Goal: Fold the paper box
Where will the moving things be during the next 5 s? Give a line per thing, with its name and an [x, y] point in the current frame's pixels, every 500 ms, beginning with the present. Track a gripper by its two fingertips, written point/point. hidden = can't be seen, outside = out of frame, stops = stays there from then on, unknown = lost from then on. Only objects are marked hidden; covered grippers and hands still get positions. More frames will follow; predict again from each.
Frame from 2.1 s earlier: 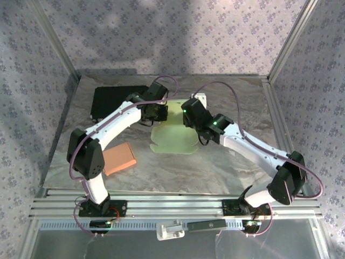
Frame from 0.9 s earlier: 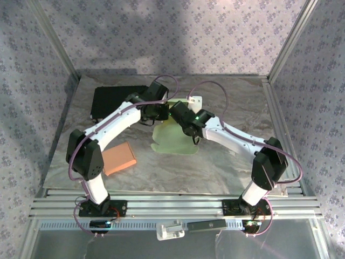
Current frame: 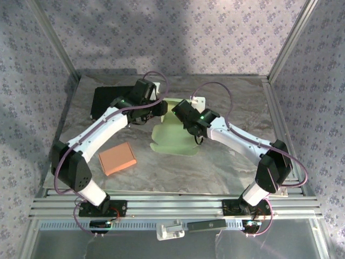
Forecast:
light green paper box: [176, 128] [175, 128] [175, 128] [177, 128] [178, 128] [186, 127] [193, 125] [197, 125] [198, 125] [192, 127] [183, 129]
robot's left gripper: [158, 107]/[165, 108] [163, 109]/[163, 109] [155, 108]/[166, 109] [157, 105]/[161, 105] [160, 109]/[165, 110] [155, 129]/[165, 128] [169, 138]/[178, 136] [174, 134]/[182, 131] [180, 133]/[180, 133] [177, 129]/[177, 129] [169, 116]/[169, 116]
robot's right gripper: [196, 119]/[197, 119] [195, 120]/[196, 120] [196, 121]/[197, 121] [197, 122]/[198, 122] [197, 122]/[198, 123] [208, 126]/[209, 126] [210, 134]/[211, 135] [210, 135]/[210, 136] [209, 136]/[210, 136] [202, 135]/[208, 142] [201, 127]/[210, 134]

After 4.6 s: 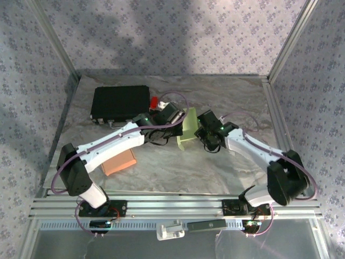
light green paper box: [189, 128] [181, 129] [181, 141] [179, 143] [177, 142] [176, 140] [176, 139] [176, 139] [175, 140] [174, 139] [174, 137]
robot's left gripper: [176, 127]/[176, 127] [168, 115]/[168, 115] [173, 132]/[173, 132] [176, 128]/[176, 128] [181, 120]/[182, 131] [147, 120]/[159, 129] [143, 130]/[154, 133] [150, 131]/[158, 134] [153, 130]/[157, 131] [155, 128]/[156, 128] [158, 126]/[159, 126]
robot's right gripper: [199, 135]/[207, 143] [203, 125]/[212, 132] [206, 126]/[214, 129] [205, 135]/[213, 137] [206, 136]/[214, 137] [202, 135]/[210, 135] [194, 133]/[202, 131] [192, 131]/[199, 130] [192, 132]/[196, 130] stops

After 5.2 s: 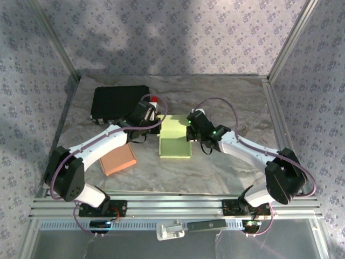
robot's left gripper: [157, 125]/[159, 125] [159, 117]/[160, 117] [159, 119]/[160, 119] [161, 124]/[161, 124] [163, 129]/[164, 129] [161, 132]/[162, 132] [161, 133]/[161, 133] [161, 132]/[161, 132] [163, 130]/[163, 130] stops
robot's right gripper: [192, 130]/[192, 130] [192, 127]/[192, 127] [191, 125]/[191, 125] [192, 130]/[192, 130] [194, 133]/[194, 133] [194, 138]/[198, 138] [194, 140]/[203, 139] [218, 120]/[228, 124] [211, 121]/[218, 126] [198, 120]/[204, 126] [192, 125]/[197, 131]

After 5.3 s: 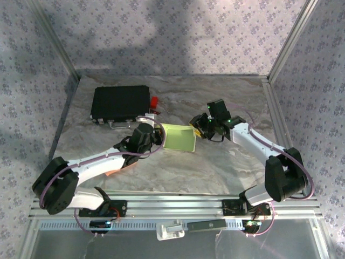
light green paper box: [179, 138] [180, 139] [181, 142] [181, 144] [182, 145] [182, 145] [182, 145] [183, 145] stops
robot's left gripper: [162, 129]/[162, 129] [165, 129]/[165, 129] [165, 134]/[167, 134] [164, 140]/[171, 139] [160, 146]/[169, 144] [155, 137]/[163, 132] [166, 138]/[170, 135] [166, 142]/[169, 140] [160, 145]/[169, 142] [165, 146]/[172, 144] [165, 149]/[170, 147]
robot's right gripper: [190, 125]/[195, 131] [192, 128]/[196, 133] [193, 133]/[196, 136] [193, 135]/[197, 137] [194, 135]/[197, 137] [194, 135]/[197, 137] [195, 136]/[197, 138] [196, 139]/[198, 140] [198, 138]/[204, 140] [196, 144]/[201, 147] [197, 145]/[201, 148]

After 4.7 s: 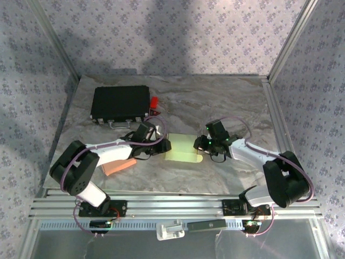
light green paper box: [182, 148] [183, 148] [183, 148] [182, 147] [182, 145] [182, 142] [183, 141] [184, 143] [184, 145] [185, 143] [184, 139]
robot's left gripper: [164, 149]/[171, 147] [166, 149]/[170, 147] [167, 148]/[169, 147] [166, 148]/[166, 148] [166, 147]/[166, 147] [160, 139]/[169, 140] [168, 140]/[176, 156] [172, 139]/[176, 155] [175, 141]/[177, 152] [175, 146]/[177, 156] [165, 148]/[171, 159]
robot's right gripper: [196, 146]/[201, 148] [197, 145]/[200, 147] [198, 143]/[204, 146] [194, 145]/[201, 149] [188, 145]/[195, 149] [188, 141]/[191, 146] [190, 140]/[193, 145] [191, 142]/[195, 148] [192, 142]/[197, 150] [201, 131]/[208, 139] [207, 139]/[214, 145]

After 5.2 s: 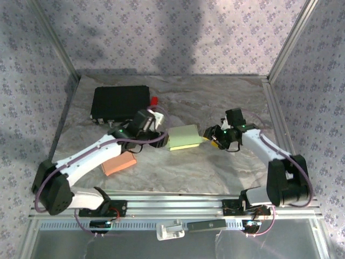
light green paper box: [184, 137] [182, 137] [182, 137] [181, 138] [178, 141] [175, 139] [172, 139] [173, 136] [173, 134] stops
robot's left gripper: [155, 133]/[166, 138] [155, 139]/[166, 135] [162, 137]/[170, 134] [164, 139]/[167, 137] [162, 138]/[163, 137] [158, 136]/[159, 136] [158, 135]/[158, 135] [158, 136]/[158, 135] [157, 138]/[158, 137] [157, 138]/[158, 138] [153, 133]/[160, 130]
robot's right gripper: [204, 137]/[211, 143] [199, 134]/[206, 140] [199, 135]/[205, 141] [200, 137]/[207, 142] [196, 135]/[202, 140] [189, 135]/[195, 141] [189, 136]/[194, 142] [188, 134]/[193, 141] [186, 128]/[192, 135] [172, 125]/[181, 130] [175, 127]/[181, 132]

